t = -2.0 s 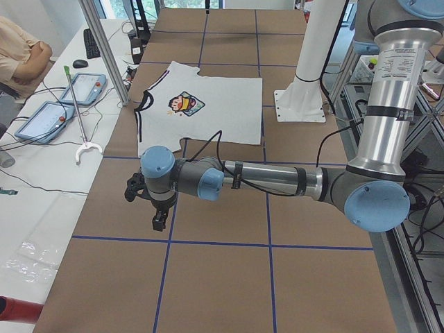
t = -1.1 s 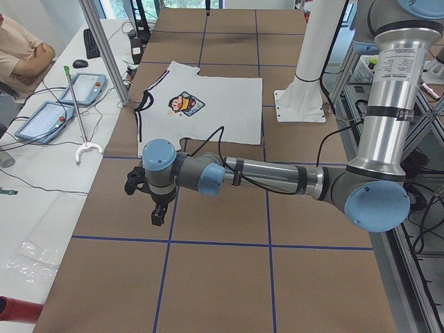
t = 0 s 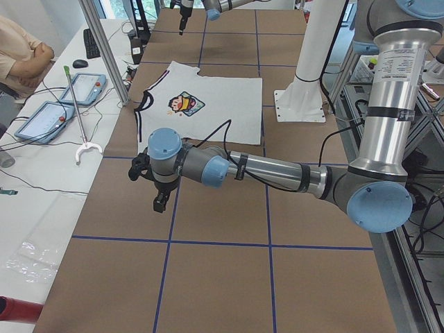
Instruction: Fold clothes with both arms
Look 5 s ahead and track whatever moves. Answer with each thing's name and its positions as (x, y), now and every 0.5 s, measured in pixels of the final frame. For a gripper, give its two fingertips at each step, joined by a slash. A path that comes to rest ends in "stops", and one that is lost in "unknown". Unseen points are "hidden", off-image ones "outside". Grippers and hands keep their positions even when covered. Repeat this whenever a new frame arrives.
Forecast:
robot's left gripper: (163, 208)/(173, 186) (168, 203)/(179, 181) (170, 203)/(181, 182) (170, 203)/(181, 181) (170, 201)/(181, 180) (170, 199)/(181, 177) (170, 196)/(181, 175) (171, 194)/(182, 173) (169, 190)/(180, 170) (153, 170)/(164, 152) (159, 156)/(167, 139)
robot's right gripper: (181, 37)/(184, 31) (172, 54)/(176, 49) (172, 63)/(176, 57) (171, 65)/(174, 61) (172, 64)/(172, 63) (170, 67)/(170, 66) (164, 75)/(164, 75) (162, 78)/(162, 78) (162, 80)/(164, 79) (162, 75)/(168, 70) (180, 54)/(185, 51)

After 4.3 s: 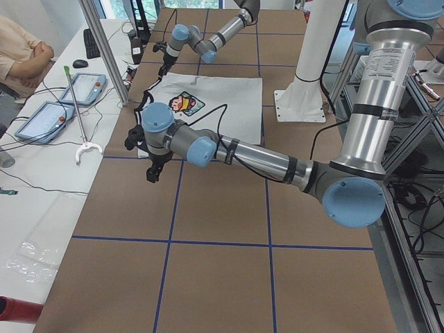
robot's left gripper: (158, 180)/(170, 160) (158, 160)/(167, 142) (152, 157)/(159, 141) (145, 159)/(149, 143) (144, 158)/(147, 145) (143, 158)/(145, 150) (143, 150)/(143, 149) (155, 126)/(155, 125) (161, 120)/(161, 119) (152, 121)/(152, 120) (150, 123)/(151, 117)
robot's right gripper: (161, 80)/(165, 76) (171, 64)/(177, 60) (188, 46)/(192, 44) (192, 41)/(196, 40) (193, 41)/(197, 40) (192, 42)/(196, 40) (192, 42)/(196, 40) (192, 42)/(196, 41) (191, 44)/(195, 42) stops

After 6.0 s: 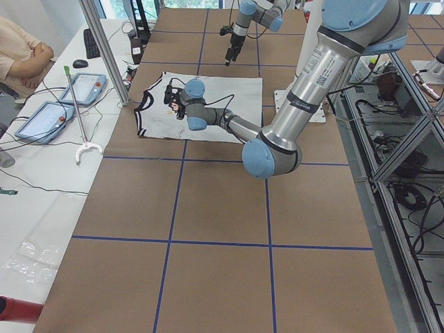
robot's left gripper: (178, 116)/(181, 103) (186, 124)/(187, 110) (187, 126)/(189, 111) (187, 126)/(189, 111) (187, 125)/(189, 111) (187, 125)/(189, 111) (187, 124)/(189, 109) (201, 117)/(201, 102) (237, 126)/(234, 111) (256, 133)/(251, 120) (256, 139)/(251, 127)
robot's right gripper: (229, 68)/(235, 63) (250, 78)/(256, 73) (254, 81)/(261, 77) (254, 81)/(262, 76) (255, 83)/(262, 77) (257, 82)/(261, 79) (262, 81)/(262, 81) (260, 77)/(260, 77) (261, 72)/(261, 72) stops

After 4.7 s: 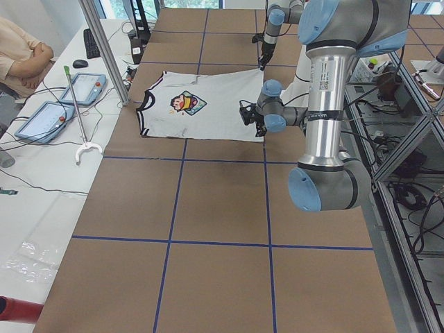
white printed t-shirt: (203, 106) (203, 106) (203, 106) (204, 106) (206, 105) (209, 104) (211, 103) (202, 104) (193, 104) (187, 105) (185, 105)
robot's left gripper: (256, 136)/(251, 123) (256, 140)/(251, 129) (259, 144)/(254, 134) (263, 143)/(259, 136) (264, 142)/(261, 137) (264, 133)/(264, 133) (277, 119)/(276, 119) (252, 106)/(252, 105) (202, 108)/(202, 108) (176, 119)/(176, 119) (168, 126)/(168, 125)
robot's right gripper: (262, 72)/(262, 71) (262, 72)/(262, 71) (263, 72)/(263, 72) (263, 72)/(263, 72) (263, 72)/(263, 72) (263, 72)/(263, 72) (267, 68)/(268, 68) (250, 61)/(250, 60) (212, 58)/(212, 58) (186, 62)/(186, 61) (177, 68)/(177, 68)

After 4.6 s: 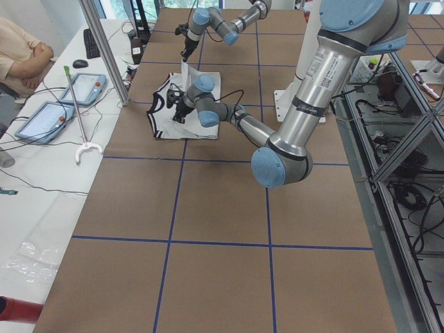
white printed t-shirt: (186, 105) (185, 105) (185, 105) (185, 105) (185, 105) (185, 105) (185, 105) (188, 104) (207, 99) (222, 96) (230, 95)
robot's left gripper: (174, 120)/(174, 120) (167, 127)/(167, 126) (161, 130)/(161, 128) (160, 131)/(161, 126) (160, 129)/(160, 124) (160, 127)/(160, 122) (160, 126)/(160, 120) (160, 125)/(161, 119) (174, 118)/(175, 110) (195, 116)/(195, 103) (211, 126)/(209, 110)
robot's right gripper: (185, 62)/(185, 62) (177, 69)/(177, 69) (170, 66)/(172, 64) (176, 64)/(182, 60) (196, 71)/(204, 68) (204, 75)/(212, 72) (209, 77)/(212, 76) (214, 74)/(214, 74) (242, 70)/(243, 70) (273, 74)/(274, 74) (258, 69)/(264, 68)

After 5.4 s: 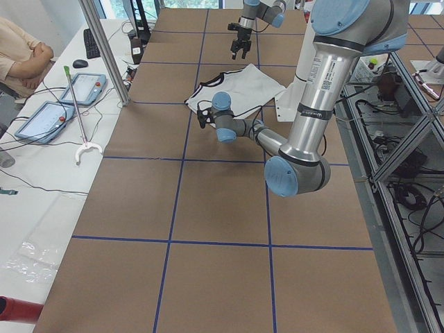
white printed t-shirt: (236, 94) (236, 94) (233, 96) (227, 99) (222, 101) (216, 103) (209, 104) stops
robot's left gripper: (218, 133)/(215, 119) (223, 134)/(219, 121) (222, 132)/(221, 125) (218, 131)/(218, 131) (186, 125)/(186, 124) (161, 110)/(161, 110) (160, 103)/(160, 95) (164, 103)/(164, 91) (165, 103)/(164, 91) stops
robot's right gripper: (234, 61)/(243, 60) (227, 59)/(236, 59) (225, 58)/(234, 58) (222, 60)/(231, 60) (219, 62)/(228, 63) (220, 66)/(228, 67) (231, 75)/(238, 75) (248, 87)/(256, 85) (249, 89)/(257, 87) (245, 90)/(254, 88) (246, 91)/(252, 90)

